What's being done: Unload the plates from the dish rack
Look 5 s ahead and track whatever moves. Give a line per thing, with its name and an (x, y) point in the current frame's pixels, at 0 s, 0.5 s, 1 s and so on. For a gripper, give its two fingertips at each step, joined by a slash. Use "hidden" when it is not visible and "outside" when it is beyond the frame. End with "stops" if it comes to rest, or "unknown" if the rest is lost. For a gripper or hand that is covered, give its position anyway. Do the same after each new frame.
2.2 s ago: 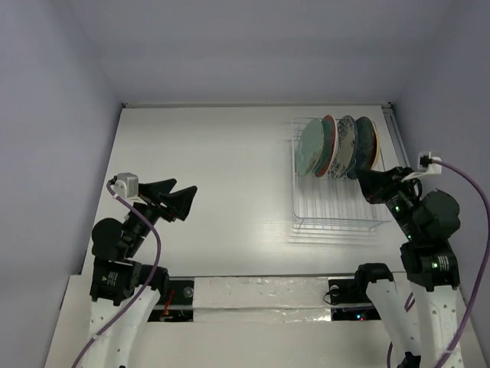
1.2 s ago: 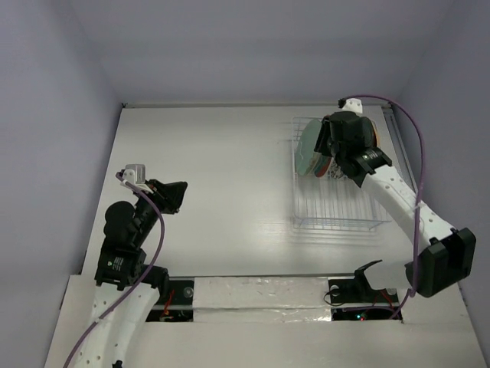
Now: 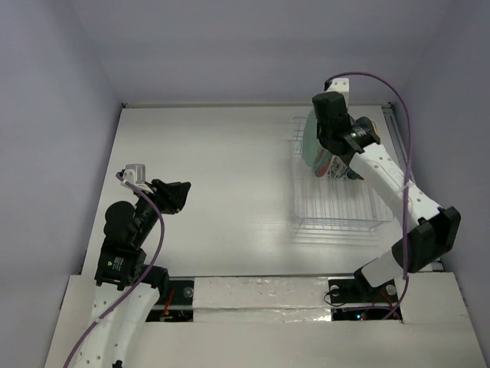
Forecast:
light green flower plate: (313, 137) (259, 143) (225, 163) (227, 169) (231, 172) stops
red and teal plate: (325, 146) (325, 146) (325, 146) (325, 146) (325, 146) (325, 146) (325, 146) (324, 146) (325, 135) (316, 126) (261, 146)
right gripper: (317, 136)/(322, 140) (272, 142)/(277, 147) (242, 157)/(245, 162) (243, 166)/(247, 170) (246, 171)/(253, 174) (271, 162)/(282, 166) (311, 146)/(323, 151) (319, 146)/(327, 150) (325, 140)/(331, 143) (323, 136)/(328, 139) (274, 148)/(278, 151)

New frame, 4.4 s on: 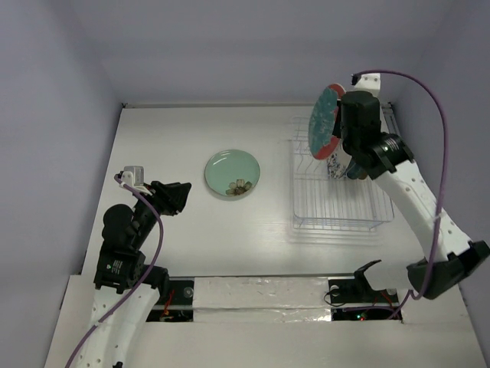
red and teal plate: (327, 122) (272, 142) (229, 159) (230, 166) (232, 170) stops
white plate with dark floral rim: (342, 147) (342, 147) (342, 147) (342, 147) (342, 147) (342, 147) (342, 147) (342, 147) (342, 147) (345, 143) (325, 129)
right gripper: (333, 133)/(338, 136) (284, 145)/(288, 149) (244, 156)/(248, 160) (244, 163)/(250, 168) (242, 166)/(254, 173) (245, 171)/(259, 176) (250, 169)/(264, 172) (328, 143)/(338, 149) (333, 154)/(343, 157) (338, 153)/(343, 156) (325, 145)/(330, 150)

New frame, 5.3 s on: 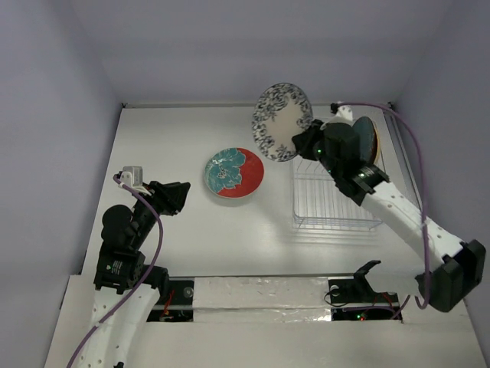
white plate with dark floral rim: (283, 122) (244, 148) (233, 160) (232, 168) stops
left gripper: (180, 182)/(191, 183) (179, 182)/(189, 183) (178, 182)/(189, 183) (178, 182)/(189, 183) (178, 182)/(189, 183) (178, 182)/(189, 184) (181, 184)/(191, 186) (182, 188)/(193, 191) (183, 191)/(193, 195) stops
right gripper: (292, 139)/(297, 148) (253, 161)/(258, 167) (241, 171)/(247, 176) (236, 177)/(247, 184) (232, 182)/(251, 189) (256, 187)/(270, 189) (367, 167)/(374, 173) (374, 163)/(380, 168) (370, 159)/(379, 165) (370, 156)/(378, 162) (372, 156)/(378, 160)

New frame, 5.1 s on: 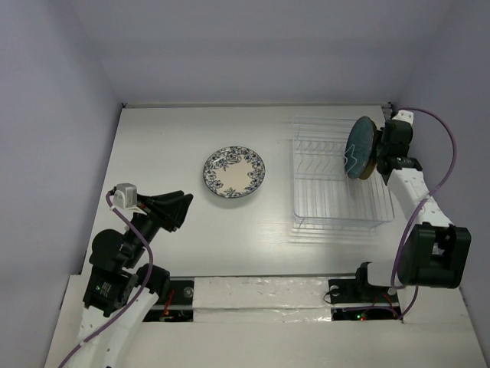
tan plate with bird design: (367, 149) (369, 152) (386, 128) (394, 117) (403, 107) (338, 120) (245, 153) (235, 166) (232, 170) stops
right gripper: (373, 156)/(378, 160) (369, 159)/(374, 162) (386, 136)/(390, 140) (395, 130)/(399, 134) (404, 123)/(408, 128) (355, 132)/(359, 137) (268, 149)/(273, 153) (256, 161)/(261, 165) (252, 165)/(257, 169) (248, 169)/(260, 175) (278, 164)/(292, 171)

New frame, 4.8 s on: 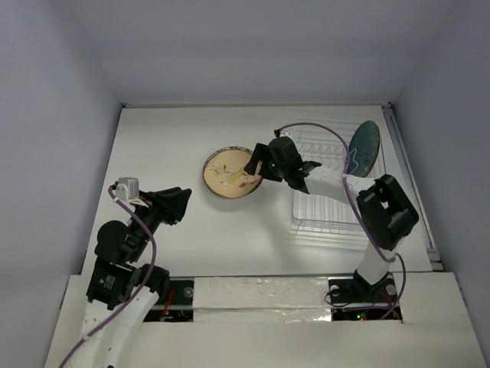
dark teal plate: (363, 152) (363, 152) (363, 152) (364, 151) (370, 148) (344, 117) (269, 140) (233, 160) (231, 167) (233, 170) (234, 170)
right gripper: (246, 170)/(260, 177) (315, 157)/(327, 163) (359, 150)/(370, 156) (363, 151)/(371, 155) (369, 145)/(374, 149) (356, 126)/(359, 135) (286, 145)/(291, 151) (252, 162)/(257, 165) (249, 168)/(254, 171) (245, 171)/(261, 176) (260, 157)/(275, 169)

